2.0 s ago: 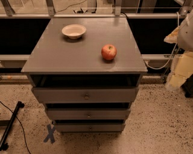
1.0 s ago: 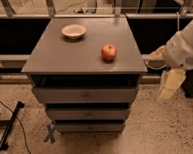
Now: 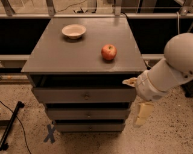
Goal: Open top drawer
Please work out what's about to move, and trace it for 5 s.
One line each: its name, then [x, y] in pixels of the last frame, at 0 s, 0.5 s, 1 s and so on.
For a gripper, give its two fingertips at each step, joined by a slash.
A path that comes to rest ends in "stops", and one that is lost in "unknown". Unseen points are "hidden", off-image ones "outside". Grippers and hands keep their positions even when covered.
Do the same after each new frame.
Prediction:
robot gripper: [123, 82]/[137, 126] [111, 85]/[120, 127] [107, 84]/[114, 123] [106, 83]/[111, 118] [108, 83]/[112, 116] [110, 84]/[111, 111] [110, 84]/[110, 104] [111, 85]/[110, 101] [111, 86]/[111, 99] stops

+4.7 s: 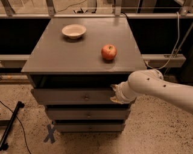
robot gripper: [111, 86]/[111, 99] [111, 86]/[111, 99] [111, 86]/[112, 106] [111, 86]/[112, 112] [111, 86]/[112, 110] [112, 91]/[113, 103] [112, 92]/[113, 99] [112, 92]/[113, 99] [112, 92]/[113, 99] [112, 92]/[113, 99] [112, 92]/[113, 104]

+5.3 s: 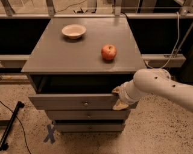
grey top drawer: [85, 91] [85, 91] [85, 91] [85, 91] [85, 91] [85, 91] [85, 91] [85, 93] [85, 96] [85, 99] [85, 100]
robot gripper: [112, 92]/[114, 109] [115, 89]/[120, 117] [118, 86]/[127, 126] [115, 84]/[122, 123] [111, 82]/[118, 118] [110, 86]/[115, 115] [108, 90]/[112, 113] [108, 92]/[111, 109] [109, 98]/[111, 110] [113, 104]/[116, 118] [114, 106]/[120, 128]

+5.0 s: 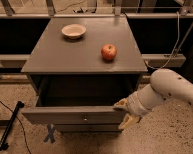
grey top drawer: [85, 100] [85, 100] [85, 100] [85, 100] [85, 100] [85, 100] [85, 100] [85, 101] [84, 103] [84, 107] [84, 109]
robot gripper: [114, 106]/[120, 128] [117, 108]/[120, 125] [118, 106]/[119, 110] [112, 99]/[113, 102] [109, 97]/[109, 100] [107, 98]/[107, 100] [106, 100]/[107, 103] [107, 104]/[107, 107] [108, 109]/[108, 111] [111, 113]/[112, 116] [114, 116]/[115, 120]

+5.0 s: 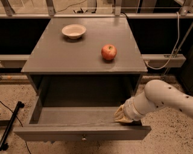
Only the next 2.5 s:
robot gripper: [114, 116]/[115, 120] [115, 111]/[116, 115] [116, 107]/[117, 111] [129, 105]/[130, 108] [133, 106]/[134, 109] [133, 106]/[134, 110]

